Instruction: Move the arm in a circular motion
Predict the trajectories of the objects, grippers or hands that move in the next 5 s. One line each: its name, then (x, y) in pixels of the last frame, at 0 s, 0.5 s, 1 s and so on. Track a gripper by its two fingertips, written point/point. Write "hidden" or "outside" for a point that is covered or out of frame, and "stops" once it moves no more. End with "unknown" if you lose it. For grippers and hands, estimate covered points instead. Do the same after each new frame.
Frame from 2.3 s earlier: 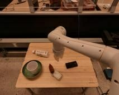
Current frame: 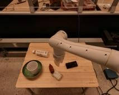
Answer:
robot's right gripper: (62, 61)/(57, 67) (63, 61)/(59, 66) (64, 62)/(59, 67) (67, 57)/(59, 68) (60, 49)/(53, 58) (61, 44)/(53, 52) (66, 45)/(57, 51) (71, 46)/(62, 52) (76, 48)/(67, 53) (80, 53)/(72, 56) (78, 56)/(72, 58)

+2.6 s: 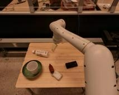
robot's right gripper: (62, 44)/(54, 51) (66, 45)/(58, 51) (72, 46)/(63, 52) (78, 49)/(68, 54) (80, 54)/(73, 57) (78, 57)/(72, 59) (75, 58)/(69, 62) (68, 62)/(62, 66) (64, 63)/(58, 68) (61, 60)/(55, 66) (64, 60)/(59, 65)

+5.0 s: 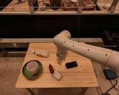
robot's right gripper: (64, 60)/(59, 65) (65, 58)/(61, 64) (65, 60)/(61, 66) (63, 60)/(59, 66) (64, 59)/(60, 66) (64, 60)/(61, 67) (65, 59)/(62, 66) (64, 59)/(61, 66) (64, 61)/(61, 68) (64, 61)/(62, 68) (67, 60)/(65, 67)

